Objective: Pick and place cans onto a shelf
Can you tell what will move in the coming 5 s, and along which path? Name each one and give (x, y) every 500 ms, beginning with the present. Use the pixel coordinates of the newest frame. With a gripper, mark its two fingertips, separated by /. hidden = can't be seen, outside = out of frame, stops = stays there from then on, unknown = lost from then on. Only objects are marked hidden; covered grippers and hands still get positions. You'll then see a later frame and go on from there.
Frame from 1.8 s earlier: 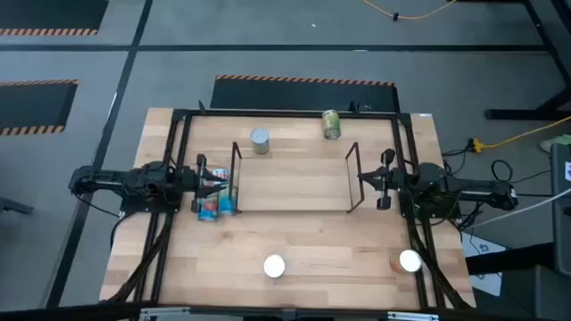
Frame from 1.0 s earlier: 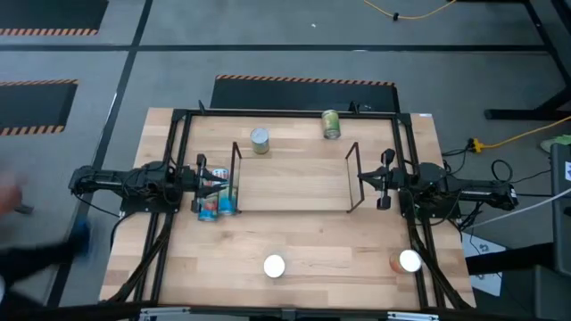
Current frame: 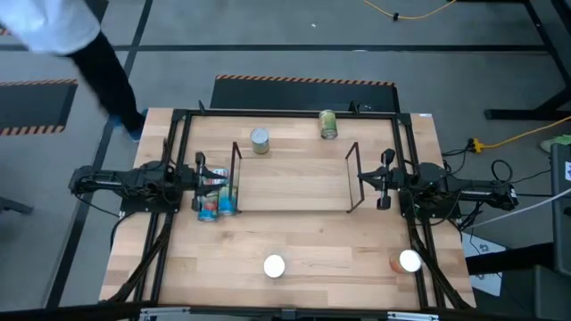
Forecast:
pale green can with silver lid: (260, 141) (260, 141) (260, 141) (260, 141) (260, 141) (260, 141) (260, 141) (260, 141) (260, 141) (263, 140) (275, 133)
robot's left gripper: (227, 179)/(227, 185) (222, 162)/(223, 172) (212, 146)/(215, 157) (226, 122)/(231, 132) (256, 98)/(262, 108) (269, 105)/(274, 112) (259, 118)/(264, 124) (254, 122)/(259, 129) (256, 129)/(261, 136) stops

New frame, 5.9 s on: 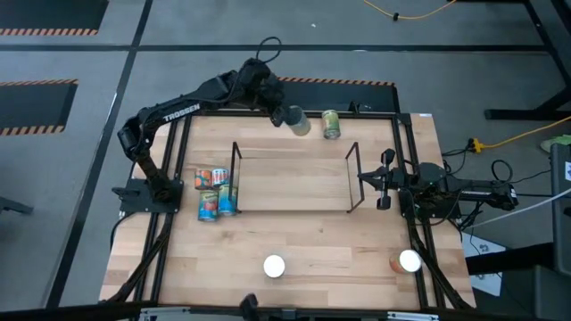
pale green can with silver lid: (297, 121) (302, 146) (300, 156) (301, 163) stops
robot's left gripper: (291, 109)/(291, 109) (296, 133)/(296, 133) (297, 146)/(297, 146) (299, 151)/(299, 151) (298, 150)/(299, 152) (297, 148)/(300, 153) (299, 147)/(302, 152) (297, 136)/(300, 140) stops
robot's right gripper: (358, 175)/(358, 175) (358, 175)/(358, 175) (358, 175)/(358, 175) (358, 175)/(358, 175) (358, 175)/(358, 175) (358, 175)/(358, 175) (359, 175)/(359, 171) (361, 167)/(363, 158) (380, 134)/(387, 125) (373, 102)/(385, 95) (364, 108)/(373, 101)

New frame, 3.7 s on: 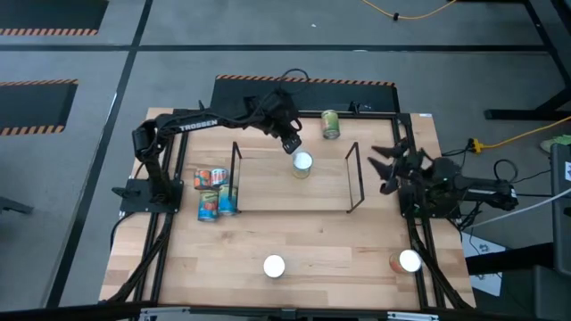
small orange and green can: (203, 179) (201, 179) (199, 179) (197, 179) (196, 179) (193, 179) stops
small blue can: (219, 177) (218, 178) (216, 178) (214, 178) (213, 178) (210, 178) stops
robot's right gripper: (370, 155)/(374, 145) (381, 117)/(392, 110) (368, 100)/(379, 92) (359, 117)/(367, 110) (348, 132)/(353, 125) (347, 129)/(353, 122) (341, 119)/(347, 113) (333, 129)/(338, 122) (333, 133)/(338, 126) (334, 135)/(338, 128) (334, 138)/(339, 131)

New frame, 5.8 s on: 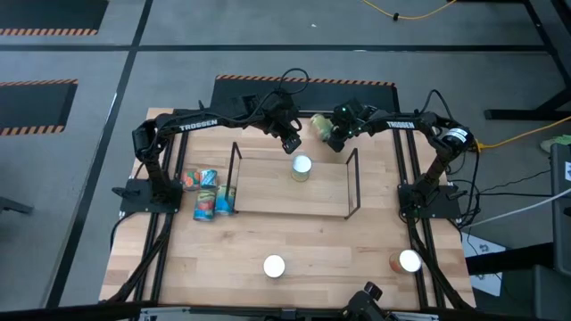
green labelled can: (323, 128) (320, 129) (322, 128) (329, 121) (339, 122) (345, 142) (348, 150) stops
robot's left gripper: (296, 132)/(299, 136) (296, 132)/(299, 136) (296, 132)/(299, 136) (296, 132)/(299, 136) (301, 141)/(303, 147) (316, 156)/(316, 162) (331, 152)/(330, 159) (331, 150)/(331, 158) (331, 151)/(331, 157) stops
robot's right gripper: (334, 134)/(335, 133) (334, 134)/(335, 134) (334, 132)/(334, 132) (344, 122)/(344, 122) (352, 127)/(352, 127) (357, 145)/(357, 145) (359, 150)/(359, 150) stops

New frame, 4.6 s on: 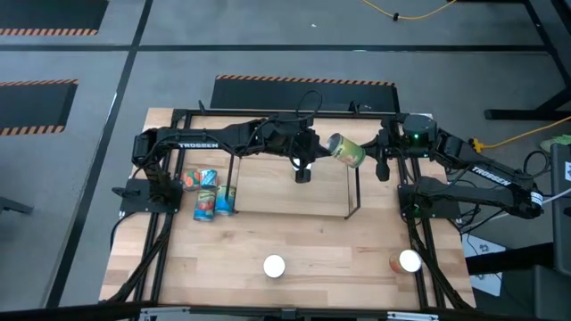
green labelled can: (346, 151) (346, 150) (345, 149) (347, 147) (351, 135) (351, 128) (339, 150) (334, 162) (332, 167) stops
robot's left gripper: (331, 153)/(331, 153) (331, 152)/(331, 152) (331, 152)/(331, 152) (331, 152)/(331, 152) (335, 137)/(335, 137) (331, 135)/(331, 135) (329, 155)/(329, 155) (327, 163)/(327, 163) (324, 168)/(324, 168) stops
robot's right gripper: (355, 151)/(355, 150) (355, 152)/(356, 147) (357, 156)/(358, 148) (371, 152)/(374, 144) (376, 154)/(378, 146) stops

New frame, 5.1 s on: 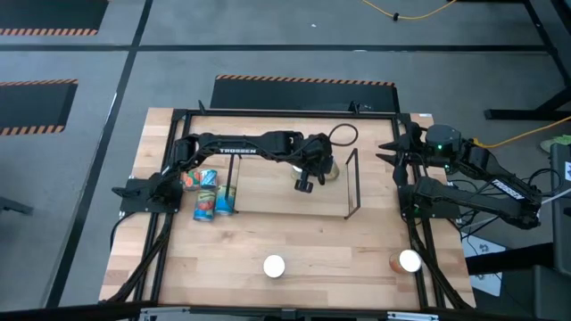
robot's left gripper: (322, 169)/(322, 169) (323, 169)/(323, 169) (325, 167)/(325, 170) (326, 167)/(325, 169) (319, 166)/(318, 168) (288, 190)/(287, 192) (274, 226)/(274, 229) (261, 243)/(265, 250) (262, 257)/(266, 262) stops
robot's right gripper: (376, 155)/(378, 147) (376, 155)/(378, 147) (376, 155)/(378, 147) (375, 158)/(377, 151) (369, 163)/(369, 155) (364, 180)/(362, 172) (353, 212)/(349, 203) (360, 243)/(354, 235) (361, 254)/(355, 246) stops

